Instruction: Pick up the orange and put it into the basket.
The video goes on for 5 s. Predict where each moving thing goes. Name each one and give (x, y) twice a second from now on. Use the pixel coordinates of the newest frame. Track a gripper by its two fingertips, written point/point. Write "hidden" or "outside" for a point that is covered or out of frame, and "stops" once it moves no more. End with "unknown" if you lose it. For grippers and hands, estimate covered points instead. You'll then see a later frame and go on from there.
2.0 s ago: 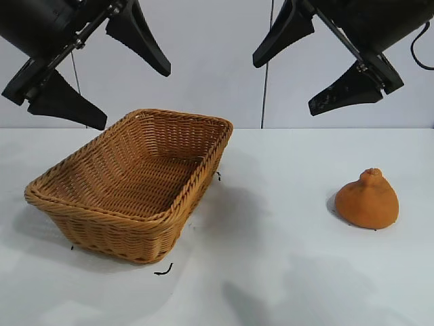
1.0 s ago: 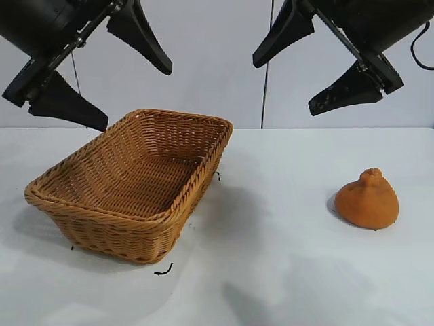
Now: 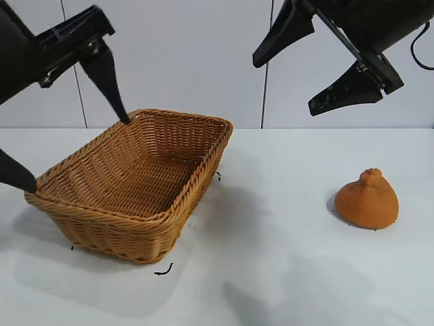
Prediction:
wicker basket: (130, 185) (130, 185) (130, 185) (130, 185) (130, 185) (131, 184) (146, 160) (169, 133) (170, 151) (166, 175) (169, 187)
left gripper: (35, 189)/(128, 123) (36, 211)/(111, 144) (57, 246)/(118, 178) (67, 265)/(124, 202) (77, 258)/(114, 213) (86, 249)/(103, 220) (95, 212)/(103, 188) (95, 170)/(102, 150) (76, 161)/(90, 156) (61, 160)/(82, 169) (68, 174)/(88, 184)

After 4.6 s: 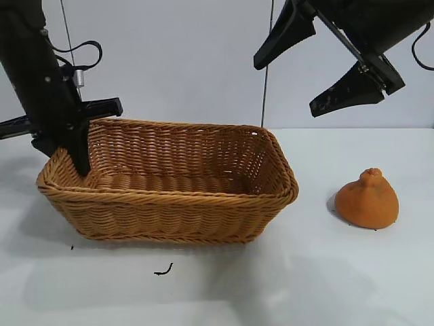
wicker basket: (167, 181) (170, 189) stops
left gripper: (64, 166)/(85, 176) (69, 177)/(89, 187) (49, 191)/(115, 183) (26, 128)/(95, 121) (0, 98)/(62, 92) outside outside outside outside outside outside
right gripper: (256, 67)/(313, 113) (256, 67)/(313, 113) (256, 67)/(313, 113) (256, 67)/(313, 113) (256, 67)/(313, 113) (256, 67)/(313, 113) (256, 67)/(313, 113) (256, 67)/(313, 113) (256, 67)/(313, 113) (289, 58)/(349, 88) (363, 81)/(430, 86)

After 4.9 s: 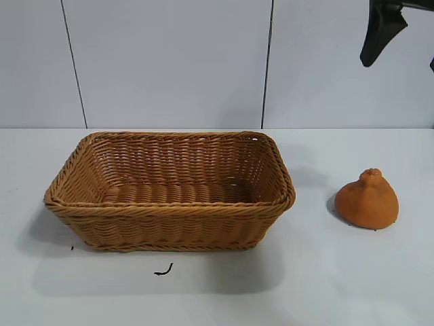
orange with a knobbed top: (367, 200) (367, 200) (367, 200) (371, 194) (367, 107) (358, 63) (250, 66) (173, 103) (178, 182) (180, 191) (179, 191)
right gripper: (366, 65)/(433, 70) (349, 164)/(412, 168) (341, 191)/(403, 197) (360, 192)/(391, 185) (360, 107)/(385, 94) (350, 61)/(377, 48) (243, 66)/(269, 52) (167, 106)/(190, 89) (172, 187)/(191, 171) (160, 161)/(204, 151) (160, 102)/(216, 91)

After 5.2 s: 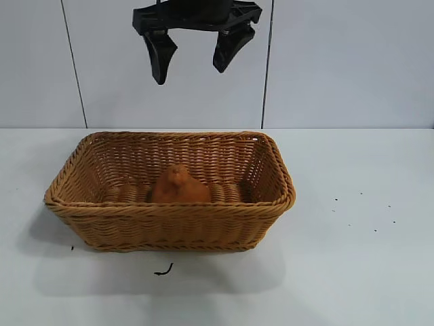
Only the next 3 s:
right gripper: (160, 84)/(220, 71) (246, 71)/(301, 64) (321, 63)/(379, 65) (346, 69)/(401, 73) (429, 154)/(433, 156) outside outside

